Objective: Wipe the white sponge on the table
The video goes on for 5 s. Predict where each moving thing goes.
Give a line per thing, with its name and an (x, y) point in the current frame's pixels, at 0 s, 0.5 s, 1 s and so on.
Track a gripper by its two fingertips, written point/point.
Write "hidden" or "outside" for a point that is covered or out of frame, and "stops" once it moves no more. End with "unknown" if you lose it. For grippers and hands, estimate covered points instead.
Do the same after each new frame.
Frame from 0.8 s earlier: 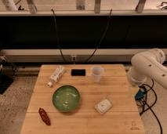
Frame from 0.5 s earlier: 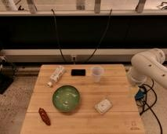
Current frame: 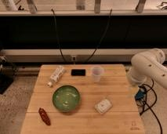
robot's right gripper: (130, 98)/(125, 79) (130, 98)/(125, 79) (128, 100)/(122, 81) (123, 103)/(116, 85) (120, 106)/(111, 89) (118, 108)/(109, 92) (117, 109)/(106, 94) (116, 110)/(104, 96) (115, 112)/(103, 97) (116, 113)/(103, 99) (116, 114)/(103, 99)

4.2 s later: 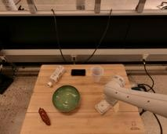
white sponge: (104, 106) (104, 107) (104, 107) (104, 108) (104, 108) (104, 109) (104, 109) (104, 109) (104, 110) stops
robot's right gripper: (115, 113)/(103, 98) (115, 113)/(103, 99) (116, 114)/(103, 100) (116, 114)/(102, 101) (117, 114)/(103, 101) (117, 115)/(102, 102) (117, 115)/(102, 103) (117, 116)/(102, 104) (117, 116)/(102, 105) (118, 117)/(102, 105) (118, 117)/(102, 106)

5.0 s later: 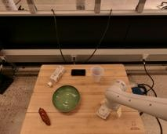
robot's right gripper: (118, 117)/(102, 106) (118, 118)/(102, 107) (119, 118)/(102, 108) (119, 119)/(103, 108) (120, 119)/(103, 109) (120, 119)/(103, 109) (119, 118)/(105, 110) (119, 118)/(106, 111) (113, 114)/(111, 113) (110, 109)/(109, 109) (112, 107)/(110, 106)

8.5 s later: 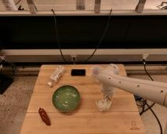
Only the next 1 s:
white sponge: (104, 105) (103, 104) (98, 107)
robot's right gripper: (108, 100)/(106, 100) (106, 99)/(105, 99) (101, 102)/(100, 102)

